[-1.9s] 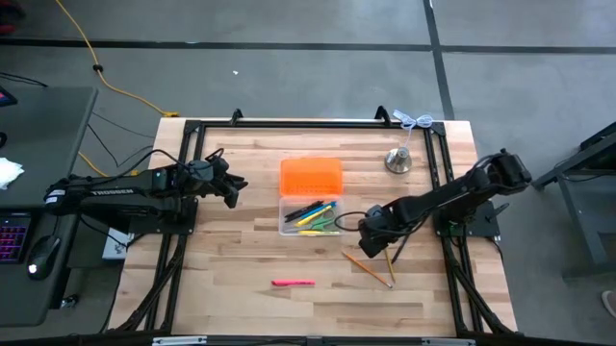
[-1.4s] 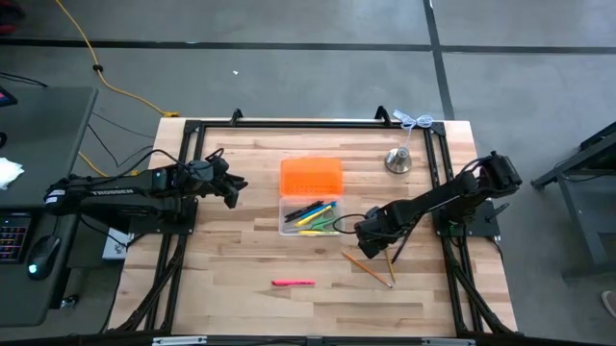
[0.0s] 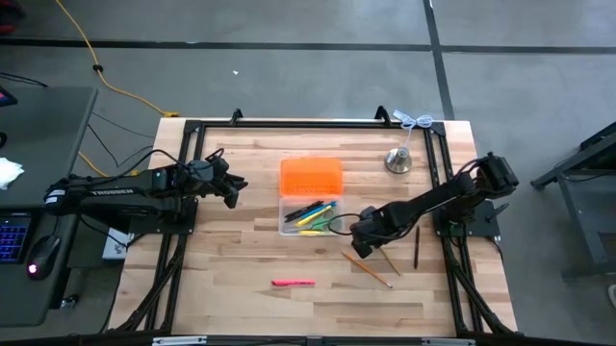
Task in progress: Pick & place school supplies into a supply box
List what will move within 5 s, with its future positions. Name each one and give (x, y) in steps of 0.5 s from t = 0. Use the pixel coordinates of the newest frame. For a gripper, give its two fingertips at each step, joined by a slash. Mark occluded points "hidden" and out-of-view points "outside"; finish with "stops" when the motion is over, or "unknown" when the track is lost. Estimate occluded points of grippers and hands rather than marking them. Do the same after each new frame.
yellow pencil: (385, 255) (370, 240) (367, 234) (354, 227) (342, 220) (329, 212) (327, 207) (329, 205) (322, 202) stops
robot's right gripper: (373, 241)/(373, 241) (362, 234)/(363, 234) (352, 220)/(352, 220) (340, 207)/(340, 207) (321, 216)/(321, 216) (311, 211)/(311, 211) (324, 195)/(324, 194) (330, 196)/(330, 195) (318, 191)/(318, 191) (312, 186)/(312, 186) (303, 193)/(303, 193)

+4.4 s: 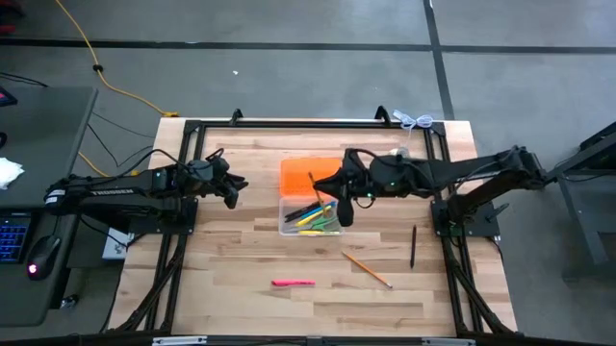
yellow pencil: (320, 198) (318, 202) (316, 206) (315, 210) (316, 215) (317, 217) stops
robot's right gripper: (314, 185)/(314, 185) (304, 193)/(304, 193) (300, 197)/(300, 197) (304, 204)/(304, 204) (304, 213)/(304, 213) (305, 214)/(305, 214) (307, 212)/(307, 212) (307, 214)/(307, 214) (305, 213)/(305, 213) (305, 215)/(305, 214) (305, 211)/(306, 208)

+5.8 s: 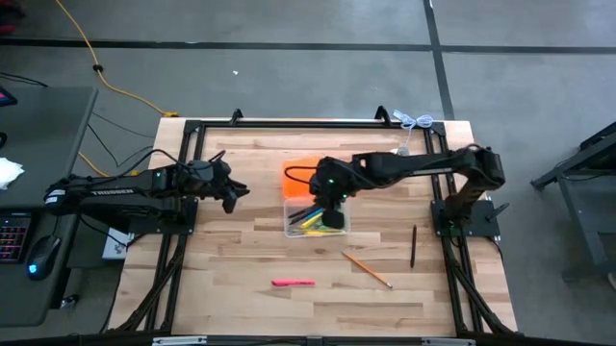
robot's right gripper: (313, 205)/(313, 203) (333, 232)/(333, 229) (357, 254)/(357, 250) (386, 259)/(387, 256) (401, 247)/(403, 245) (403, 233)/(406, 232) (417, 238)/(419, 237) (416, 241)/(420, 240) (407, 245)/(413, 245) stops

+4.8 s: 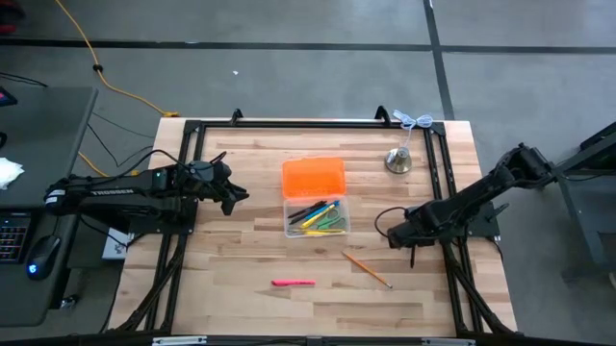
black pen: (414, 246) (414, 246) (410, 245) (394, 241) (374, 229) (360, 216) (353, 201) (350, 196) (350, 201) (365, 216) (383, 234)
robot's right gripper: (410, 245)/(416, 245) (410, 245)/(416, 245) (410, 245)/(410, 245) (393, 240)/(394, 240) (371, 227)/(371, 227) (357, 216)/(358, 216) (350, 199)/(350, 199) (349, 194)/(349, 194) (348, 200)/(348, 200) (369, 214)/(369, 214) (392, 228)/(391, 227)

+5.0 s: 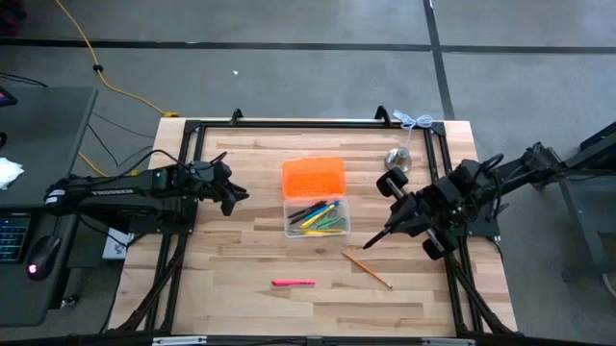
black pen: (383, 234) (386, 235) (378, 225) (353, 204) (345, 198) (346, 200) (346, 206) (341, 213) (335, 214) (332, 210) (321, 212)
robot's right gripper: (392, 228)/(391, 227) (395, 231)/(395, 230) (386, 221)/(386, 221) (353, 203)/(353, 203) (343, 196)/(343, 196) (347, 196)/(347, 196) (343, 205)/(344, 205) (338, 213)/(339, 212) (332, 212)/(332, 212) (331, 209)/(331, 209) (319, 212)/(319, 212)

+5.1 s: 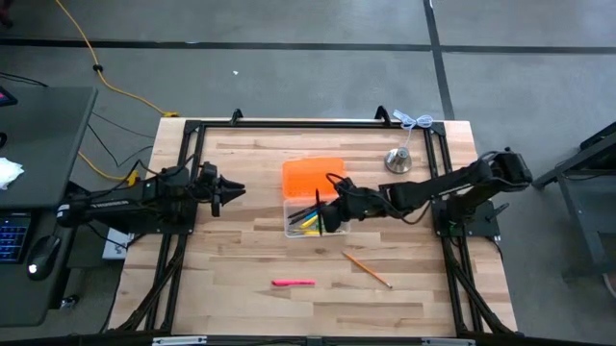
black pen: (319, 212) (312, 210) hidden hidden hidden (316, 227) stops

